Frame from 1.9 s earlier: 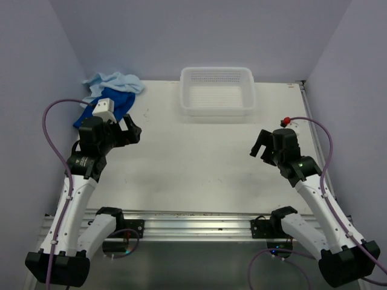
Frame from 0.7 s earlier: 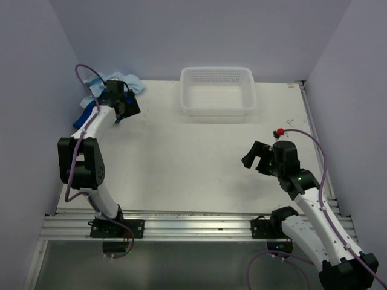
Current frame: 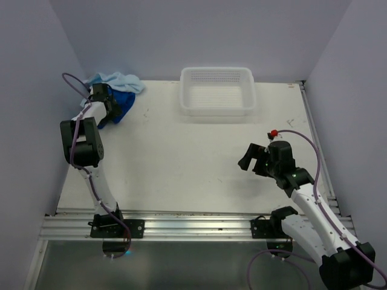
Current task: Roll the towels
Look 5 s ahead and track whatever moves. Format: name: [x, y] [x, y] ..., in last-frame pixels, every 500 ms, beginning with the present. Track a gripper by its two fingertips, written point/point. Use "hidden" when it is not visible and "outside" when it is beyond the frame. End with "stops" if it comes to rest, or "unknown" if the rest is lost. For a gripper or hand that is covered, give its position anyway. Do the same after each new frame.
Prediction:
dark blue towel: [109, 109] [106, 106] [108, 121] [157, 163] [172, 171] [175, 173] [175, 173] [185, 166] [189, 164] [189, 164] [199, 162]
robot's left gripper: [107, 121]/[118, 115] [109, 103]/[109, 103] [141, 104]/[141, 104] [209, 160]/[219, 162] [189, 148]/[208, 149] [135, 158]/[153, 149] [125, 158]/[142, 148] [123, 158]/[139, 147] [132, 169]/[145, 160] [132, 175]/[145, 167] [146, 155]/[146, 155]
robot's right gripper: [239, 163]/[257, 167] [239, 160]/[257, 165] [245, 151]/[263, 156] [247, 158]/[265, 165] [251, 161]/[267, 170] [223, 175]/[238, 179] [217, 181]/[227, 181] [243, 160]/[243, 160] [247, 154]/[256, 159] [249, 148]/[259, 153] [249, 153]/[259, 158]

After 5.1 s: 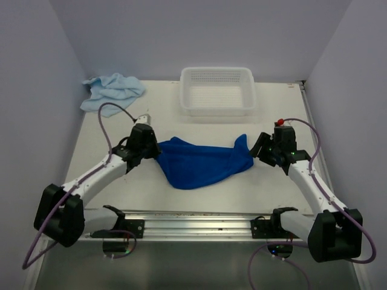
dark blue towel: [202, 162] [204, 163] [204, 163] [204, 163] [203, 163] [196, 161] [180, 157] [171, 160] [174, 160] [184, 163] [184, 163]
robot's left gripper: [160, 149]/[160, 149] [165, 155]/[184, 157] [160, 161]/[172, 162] [172, 160]/[181, 162] [176, 160]/[176, 160] [154, 143]/[154, 143] [122, 136]/[122, 136] [123, 137]/[123, 137] [119, 137]/[119, 137] [131, 142]/[131, 142] [133, 144]/[133, 144]
robot's right gripper: [249, 153]/[259, 158] [249, 155]/[259, 160] [248, 155]/[258, 160] [248, 158]/[258, 163] [247, 158]/[258, 163] [248, 158]/[259, 163] [240, 161]/[250, 166] [211, 162]/[222, 167] [223, 157]/[224, 157] [226, 146]/[235, 152] [230, 134]/[242, 140]

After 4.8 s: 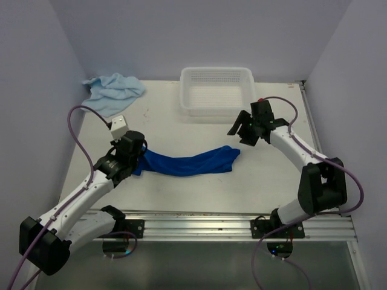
dark blue towel: [184, 163] [184, 163] [184, 163] [191, 165] [194, 165] [195, 165] [195, 165] [194, 164] [194, 164] [193, 158] [203, 117]
robot's left gripper: [132, 144]/[132, 144] [135, 144]/[135, 144] [136, 145]/[136, 145] [136, 144]/[136, 144] [141, 147]/[141, 147] [144, 146]/[144, 146] [143, 146]/[143, 146] [143, 146]/[143, 146] [143, 146]/[143, 146] [141, 138]/[141, 138] [125, 97]/[125, 97]
robot's right gripper: [229, 134]/[240, 141] [234, 156]/[243, 160] [234, 156]/[235, 157] [238, 155]/[238, 155] [217, 142]/[218, 143] [226, 131]/[233, 135] [225, 154]/[232, 159] [222, 153]/[227, 158] [225, 150]/[227, 152] [232, 135]/[232, 135] [276, 96]/[276, 96]

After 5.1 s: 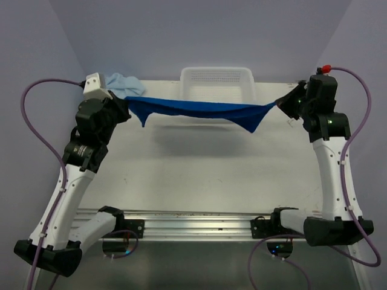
dark blue towel: [204, 112] [202, 169] [203, 167] [203, 153] [204, 158] [203, 161] stops
robot's left gripper: [127, 101]/[127, 101] [125, 132]/[125, 132] [144, 136]/[144, 136] [153, 114]/[153, 114] [146, 131]/[146, 131] [141, 136]/[141, 136] [142, 144]/[142, 144] [143, 144]/[143, 144] [144, 146]/[144, 146] [146, 148]/[146, 148] [141, 152]/[146, 153]
robot's right gripper: [278, 102]/[278, 102] [294, 127]/[294, 127] [270, 132]/[270, 132] [267, 123]/[267, 123] [267, 140]/[267, 140] [270, 154]/[270, 154] [270, 166]/[270, 166] [268, 171]/[268, 171] [264, 166]/[274, 174] [262, 163]/[263, 164] [258, 164]/[259, 166]

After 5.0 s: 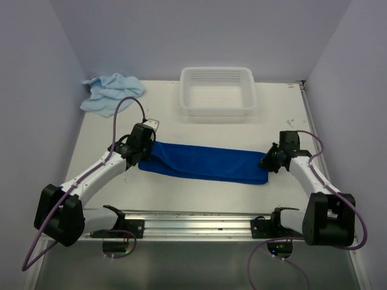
robot's left gripper: [140, 152]/[146, 154] [128, 133]/[147, 134] [140, 132]/[149, 129] [145, 139]/[149, 137] [145, 140]/[149, 138] [146, 140]/[146, 140] [137, 143]/[137, 143] [126, 135]/[138, 131] [135, 158]/[140, 156] [134, 166]/[139, 164] [137, 166]/[138, 165]
robot's right gripper: [258, 164]/[259, 166] [258, 163]/[260, 165] [259, 159]/[262, 161] [259, 163]/[260, 164] [259, 165]/[261, 167] [259, 165]/[261, 167] [259, 166]/[261, 167] [257, 163]/[259, 164] [258, 154]/[263, 158] [257, 161]/[262, 165] [258, 166]/[262, 169]

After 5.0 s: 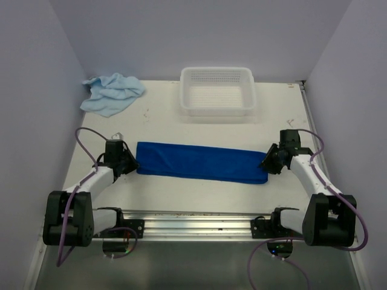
dark blue towel: [201, 163] [201, 163] [201, 163] [203, 163] [210, 163] [216, 164] [207, 163] [201, 162] [196, 163] [191, 164] [188, 164]
robot's left gripper: [137, 166]/[139, 165] [127, 155]/[137, 150] [122, 137]/[136, 132] [121, 138]/[137, 132] [124, 137]/[140, 132] [130, 139]/[145, 135] [129, 138]/[147, 134] [126, 140]/[145, 135] [122, 138]/[142, 133] stops
robot's right gripper: [259, 166]/[262, 169] [264, 164]/[275, 171] [260, 174]/[271, 182] [264, 178]/[265, 179] [281, 174]/[281, 174] [283, 162]/[284, 162] [250, 141]/[250, 141] [207, 134]/[207, 134] [181, 145]/[181, 145] [176, 151]/[177, 151] [172, 148]/[172, 148]

